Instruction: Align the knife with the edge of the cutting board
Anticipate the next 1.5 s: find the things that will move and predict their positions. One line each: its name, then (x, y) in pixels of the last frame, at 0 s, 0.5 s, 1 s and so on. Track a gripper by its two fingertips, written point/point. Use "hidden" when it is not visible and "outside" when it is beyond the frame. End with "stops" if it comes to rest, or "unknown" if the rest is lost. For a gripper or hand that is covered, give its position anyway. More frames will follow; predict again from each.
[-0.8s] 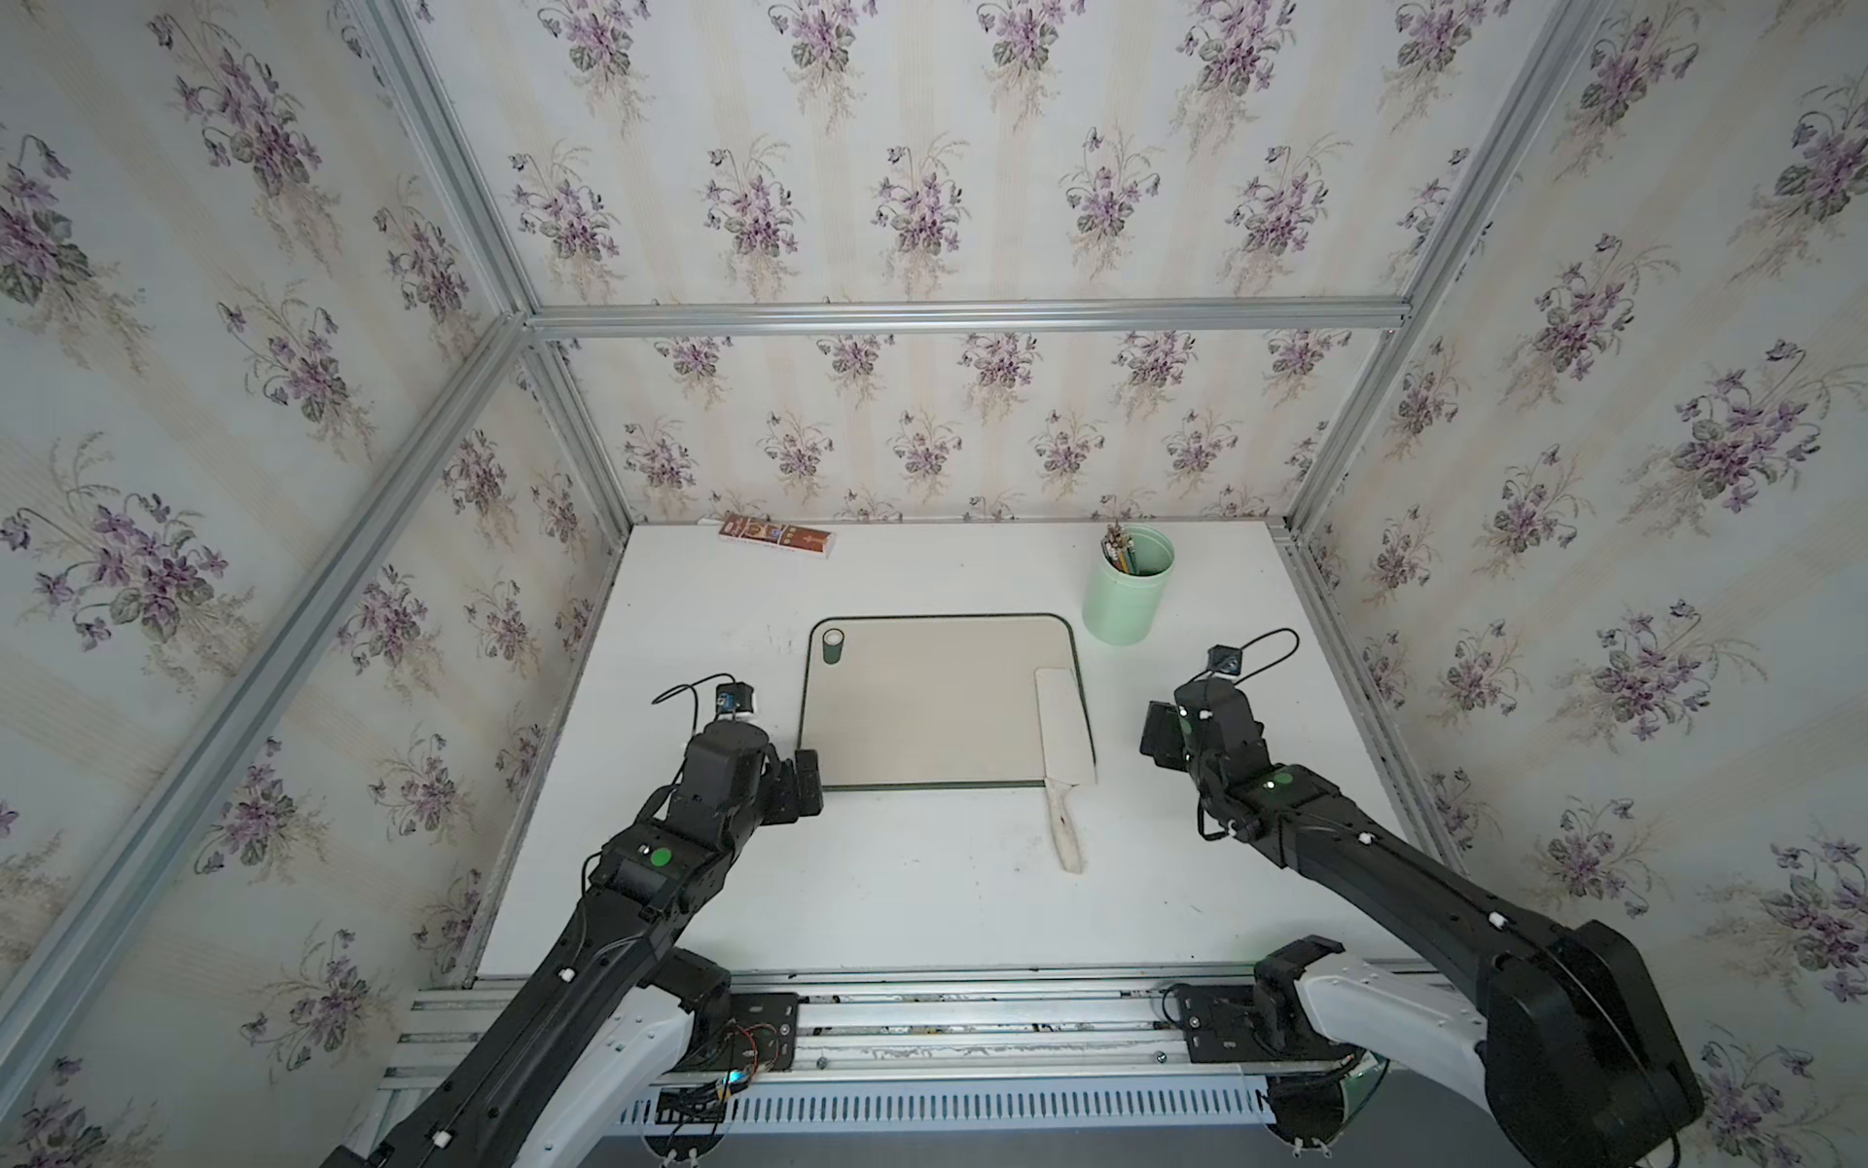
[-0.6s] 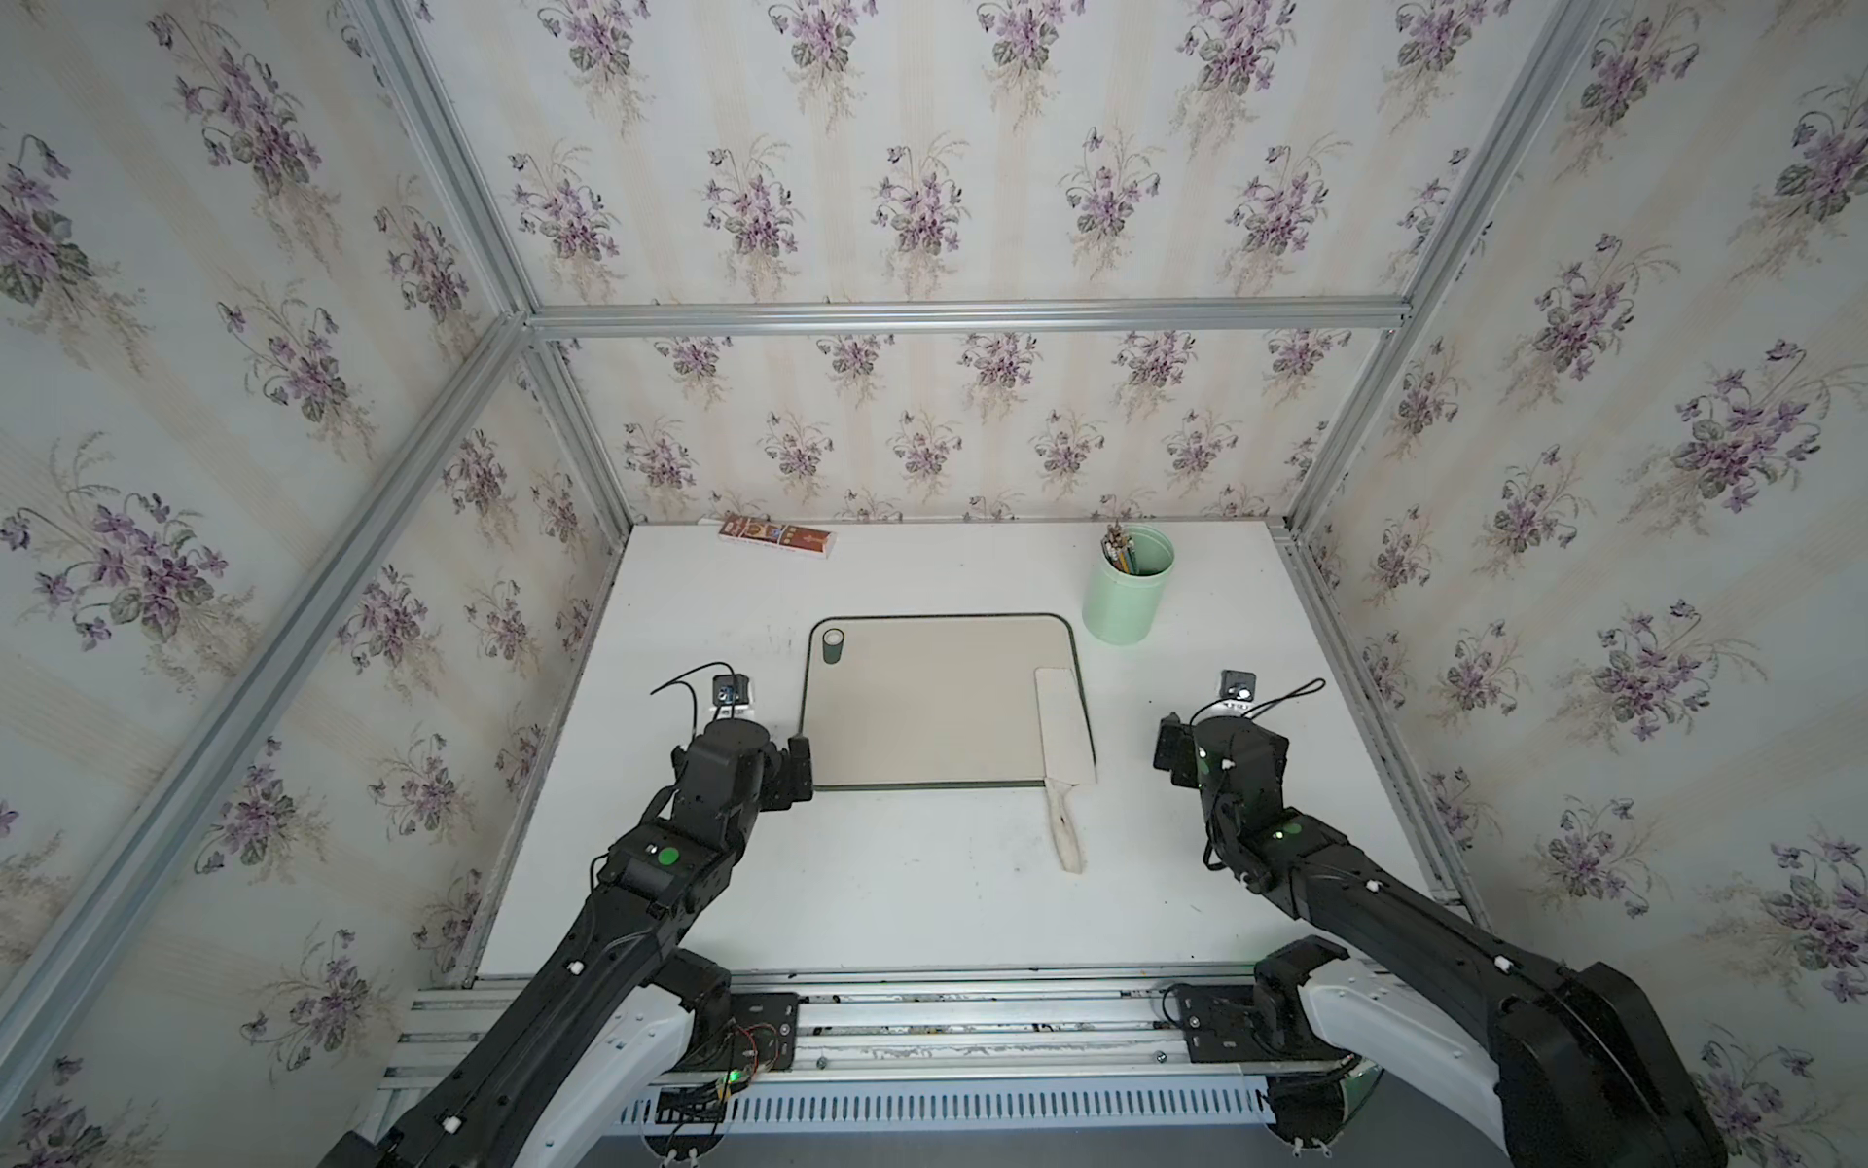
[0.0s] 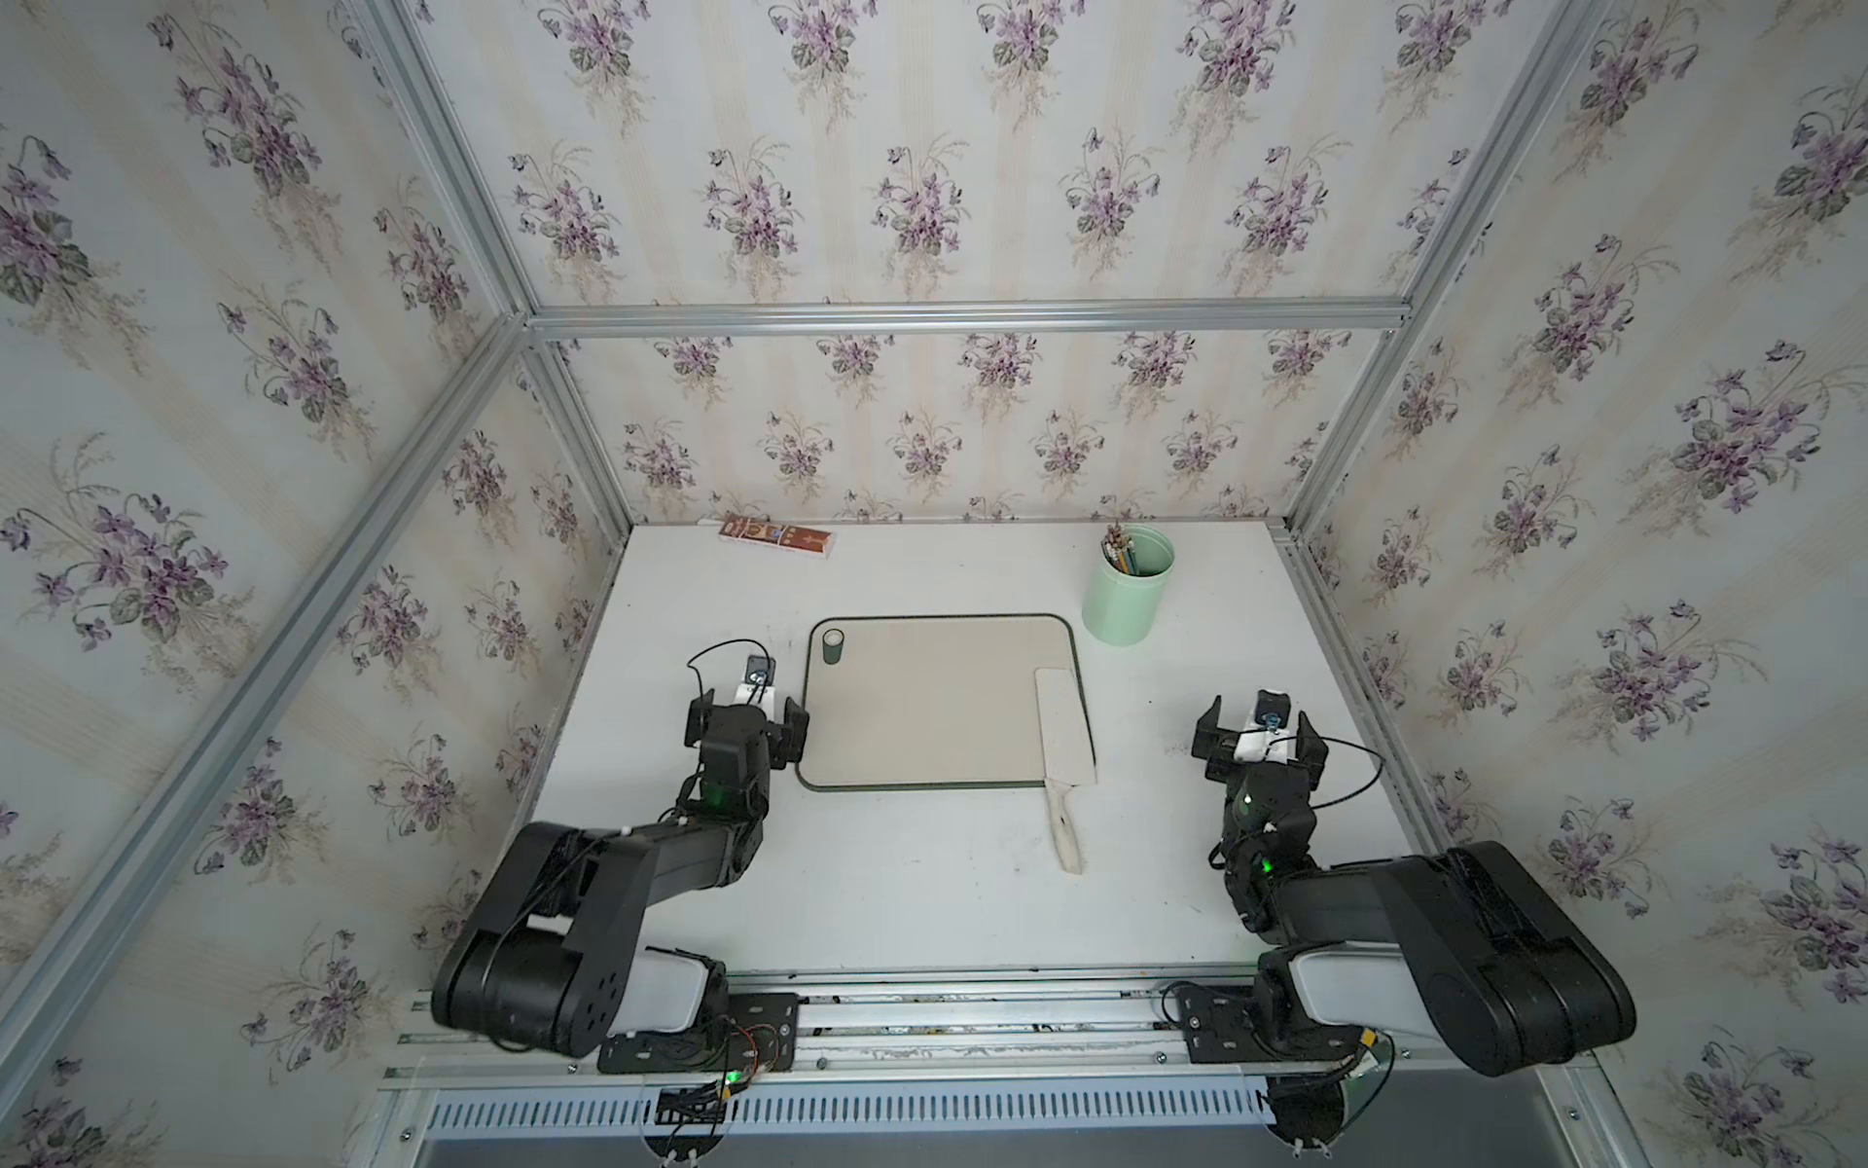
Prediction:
robot's right gripper: (1219, 698)/(1298, 714) (1215, 697)/(1288, 712) (1210, 657)/(1283, 673) (1210, 657)/(1283, 674)

